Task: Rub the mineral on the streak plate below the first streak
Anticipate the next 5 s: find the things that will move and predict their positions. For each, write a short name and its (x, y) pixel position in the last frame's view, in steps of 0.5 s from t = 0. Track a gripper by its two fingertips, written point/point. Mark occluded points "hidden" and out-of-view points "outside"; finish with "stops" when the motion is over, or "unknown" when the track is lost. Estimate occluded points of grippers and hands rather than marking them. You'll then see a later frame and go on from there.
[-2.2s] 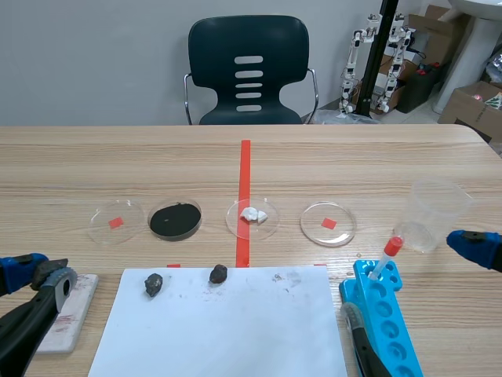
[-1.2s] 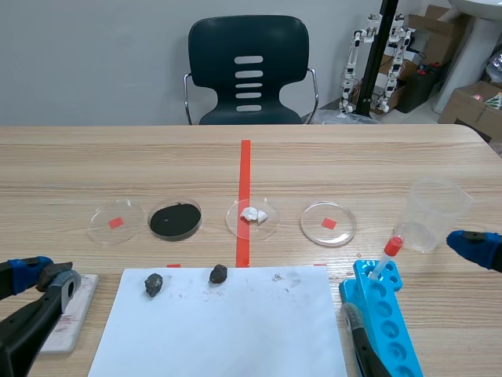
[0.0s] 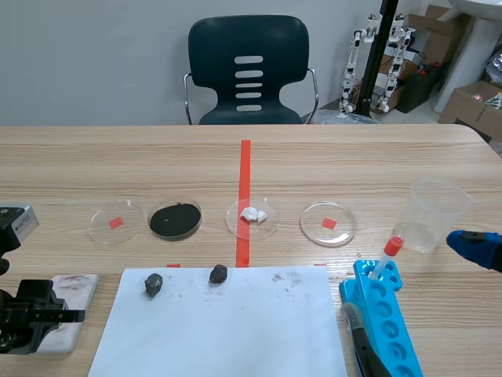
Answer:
robot's left gripper: (51, 313)/(63, 312) (47, 314)/(58, 312) (24, 326)/(36, 323) (24, 319)/(37, 317) (36, 320)/(48, 318) (34, 330)/(45, 329) (70, 320)/(80, 319) (51, 322)/(62, 322) (69, 322)/(79, 322) (34, 327)/(46, 327) (79, 326)/(89, 325)

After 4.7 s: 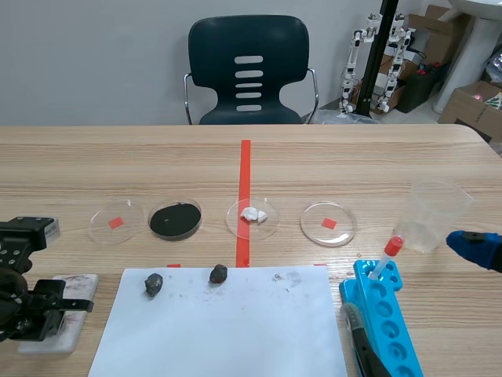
dark mineral rock: hidden hidden hidden hidden (82, 255) (98, 243) (106, 251) (108, 262) stops
robot's left gripper: (54, 326)/(65, 326) (59, 326)/(70, 326) (38, 326)/(49, 326) (81, 312)/(91, 311) (83, 259)/(94, 260) (106, 239)/(117, 244) (107, 250)/(119, 255) (112, 259)/(123, 267) stops

